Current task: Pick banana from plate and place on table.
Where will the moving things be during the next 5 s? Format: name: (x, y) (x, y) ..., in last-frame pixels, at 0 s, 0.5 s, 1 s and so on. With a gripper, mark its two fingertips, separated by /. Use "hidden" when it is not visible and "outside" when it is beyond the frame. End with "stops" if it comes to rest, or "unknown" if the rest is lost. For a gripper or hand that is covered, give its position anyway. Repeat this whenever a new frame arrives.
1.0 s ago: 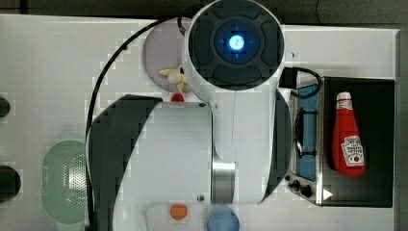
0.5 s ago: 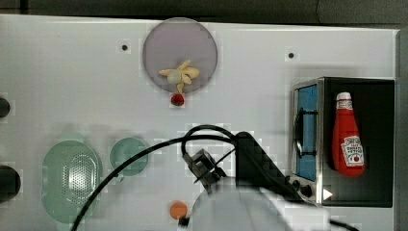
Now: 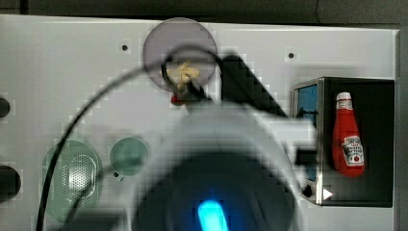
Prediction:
gripper: (233, 141)/(200, 98) (197, 101)/(175, 75) (194, 89)/(177, 64) (186, 72)/(171, 47) (182, 91)/(170, 71) (180, 92)/(173, 80) (181, 92)/(176, 83) (185, 78)/(179, 69) (208, 77)/(200, 61) (227, 123)/(222, 111) (216, 158)/(212, 148)

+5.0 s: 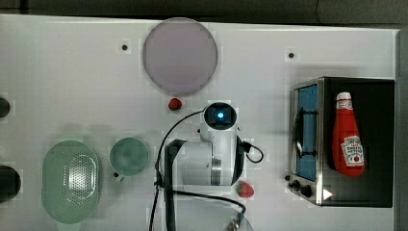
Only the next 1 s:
gripper: (216, 160)/(211, 149) (215, 158)/(205, 136) (217, 132)/(198, 102)

